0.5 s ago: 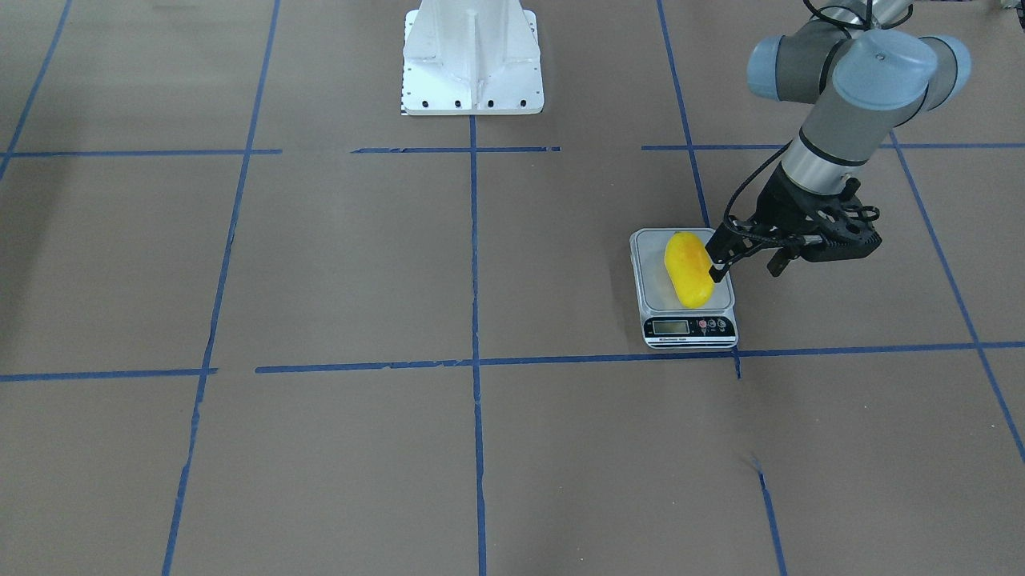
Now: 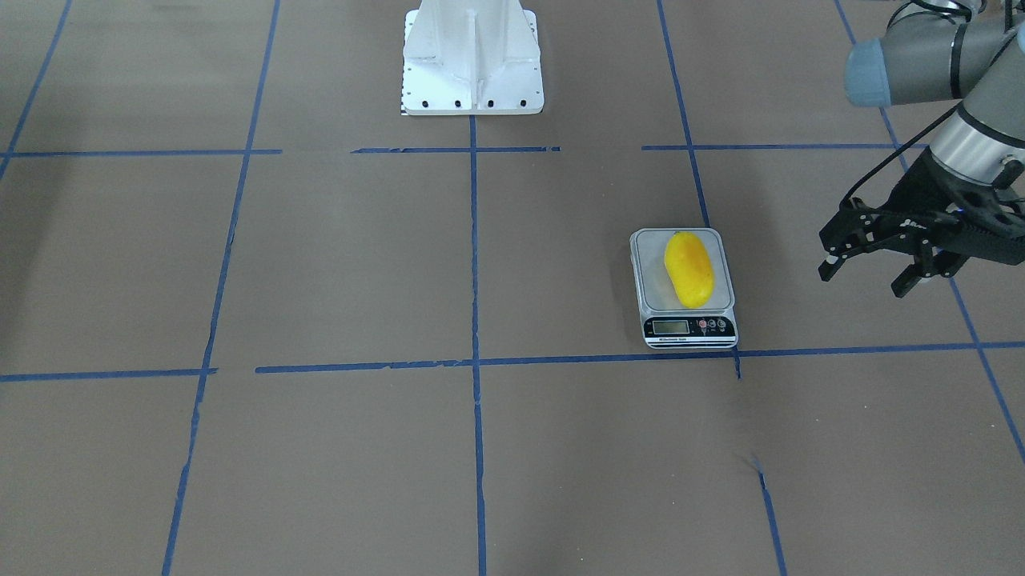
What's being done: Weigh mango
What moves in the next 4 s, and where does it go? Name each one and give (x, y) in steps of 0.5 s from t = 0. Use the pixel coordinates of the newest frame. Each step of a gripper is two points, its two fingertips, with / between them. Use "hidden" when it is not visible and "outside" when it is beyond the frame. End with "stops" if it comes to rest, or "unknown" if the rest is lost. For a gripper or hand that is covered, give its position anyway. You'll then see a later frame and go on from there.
robot's left gripper: (893, 291)/(826, 276) (910, 292)/(841, 273) (911, 293)/(842, 275) (922, 295)/(853, 275) (1000, 292)/(926, 272) outside/(1000, 258) outside outside outside

